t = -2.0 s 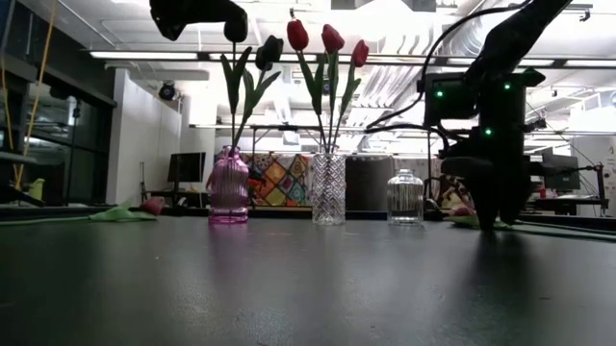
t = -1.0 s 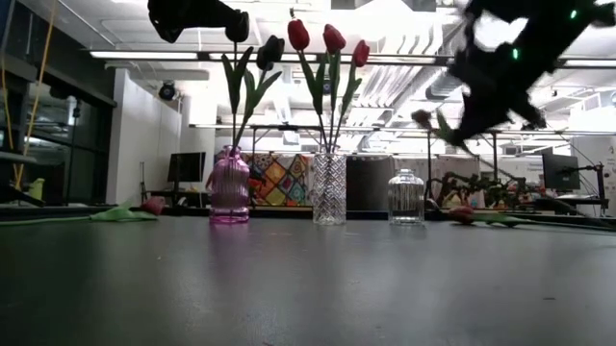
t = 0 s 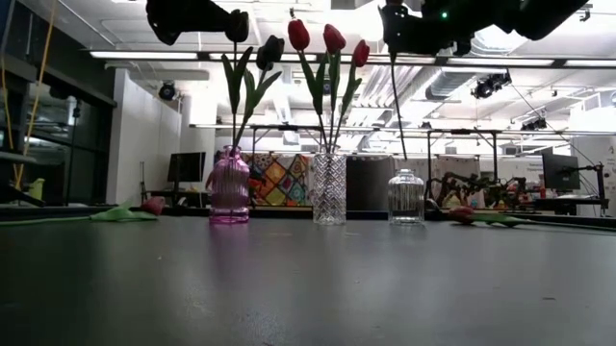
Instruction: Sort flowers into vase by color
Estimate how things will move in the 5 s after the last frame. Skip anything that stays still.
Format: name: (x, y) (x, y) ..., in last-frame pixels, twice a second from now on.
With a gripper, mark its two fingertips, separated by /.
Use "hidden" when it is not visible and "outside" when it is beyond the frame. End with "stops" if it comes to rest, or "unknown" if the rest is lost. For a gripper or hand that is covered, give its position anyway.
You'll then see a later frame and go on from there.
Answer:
pink tulip: (394, 63) (396, 77) (398, 86) (406, 104) (399, 114) (389, 122) (383, 127) stops
pink tulip: (515, 221) (515, 221) (515, 221) (515, 221) (515, 221) (515, 221) (515, 221) (515, 221) (514, 221) (514, 220) (473, 169)
right gripper: (390, 48)/(393, 44) (390, 56)/(393, 52) (394, 67)/(397, 63) (401, 88)/(404, 84) (417, 116)/(426, 111) (436, 146)/(451, 140) (461, 178)/(483, 172) (496, 213)/(523, 210) (504, 220)/(523, 218) (511, 226)/(523, 225) (470, 172)/(476, 170)

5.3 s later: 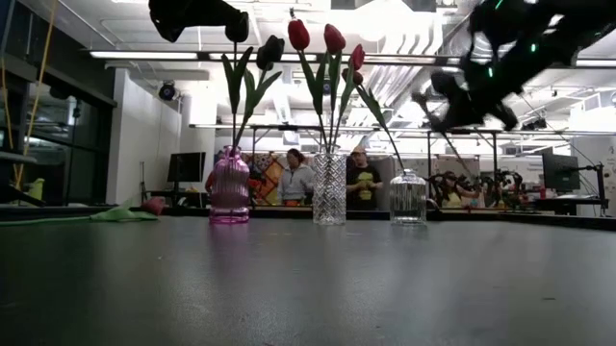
pink tulip: (442, 131) (429, 68) (419, 65) (412, 82) (409, 102) (408, 121) (409, 134) stops
left gripper: (244, 13)/(244, 20) (244, 13)/(244, 20) (244, 13)/(244, 20) (244, 13)/(244, 20) (244, 13)/(244, 20) (244, 13)/(244, 20) (213, 60)/(212, 59) (156, 151)/(148, 138) (129, 194)/(111, 180) (122, 205)/(110, 195) (115, 215)/(108, 209)
right gripper: (438, 130)/(442, 127) (424, 61)/(428, 57) (414, 53)/(418, 49) (407, 71)/(411, 68) (400, 96)/(409, 95) (398, 113)/(419, 119) (408, 124)/(430, 134) (411, 136)/(432, 148) (410, 147)/(432, 158) (409, 155)/(431, 165) (408, 163)/(431, 172)

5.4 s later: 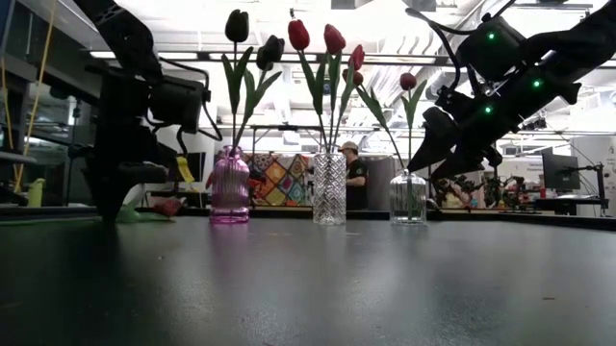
pink tulip: (109, 214) (104, 188) (82, 17) hidden hidden (389, 26) (408, 41) (422, 37) (427, 50) (426, 69) (423, 69)
left gripper: (110, 224)/(107, 221) (91, 193)/(89, 190) (65, 29)/(62, 26) outside outside (384, 12)/(382, 9) (407, 18)/(405, 13) (423, 6)/(420, 5) (432, 26)/(428, 24) (434, 55)/(430, 50) (429, 56)/(424, 51)
right gripper: (407, 170)/(430, 178) (407, 170)/(430, 178) (402, 162)/(427, 174) (400, 37)/(411, 65) (422, 14)/(430, 39) (437, 0)/(442, 21) (437, 0)/(442, 20) (437, 0)/(442, 20) (437, 0)/(442, 17) stops

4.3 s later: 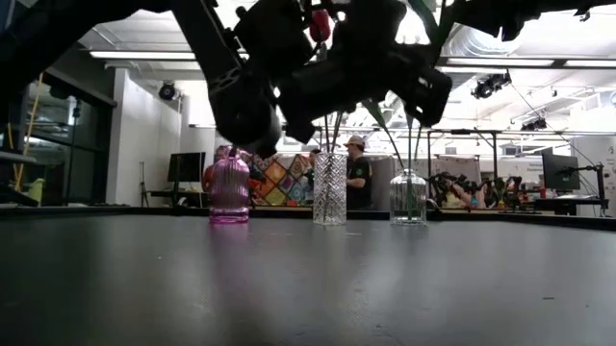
pink tulip: (427, 69) (424, 69) (417, 72) (413, 74) (411, 77) (407, 85) (405, 96) (397, 101) stops
left gripper: (436, 55)/(431, 50) (431, 55)/(426, 51) (420, 62)/(415, 57) (415, 64)/(410, 59) (413, 64)/(408, 59) (410, 71)/(405, 67) (409, 81)/(404, 77) (401, 86)/(393, 82) (406, 84)/(389, 81) (412, 73)/(371, 74) (367, 69)/(328, 70)
right gripper: (437, 0)/(442, 14) (437, 0)/(441, 14) (437, 0)/(441, 13) (437, 0)/(440, 12) (439, 0)/(443, 8) (445, 0)/(450, 0) outside outside outside outside outside

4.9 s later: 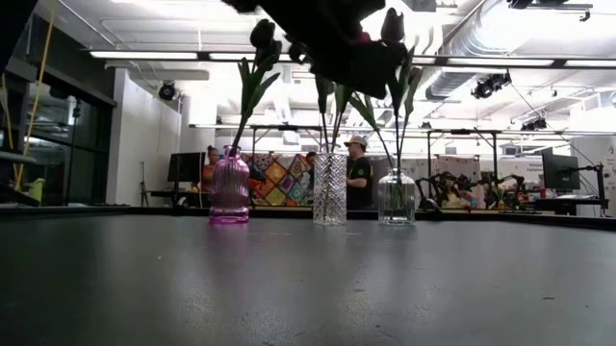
left gripper: (400, 58)/(352, 65) (274, 100)/(260, 82) (229, 97)/(220, 84) (184, 95)/(181, 87) (175, 94)/(173, 87) (175, 94)/(173, 87) (175, 94)/(173, 87) (158, 47)/(156, 40) (146, 14)/(143, 8) stops
right gripper: outside outside outside (470, 90)/(474, 95) (462, 63)/(465, 67) (450, 86)/(453, 90) (464, 147)/(467, 151) (483, 175)/(486, 179) (486, 100)/(489, 105) (491, 58)/(493, 64) (492, 55)/(494, 60)

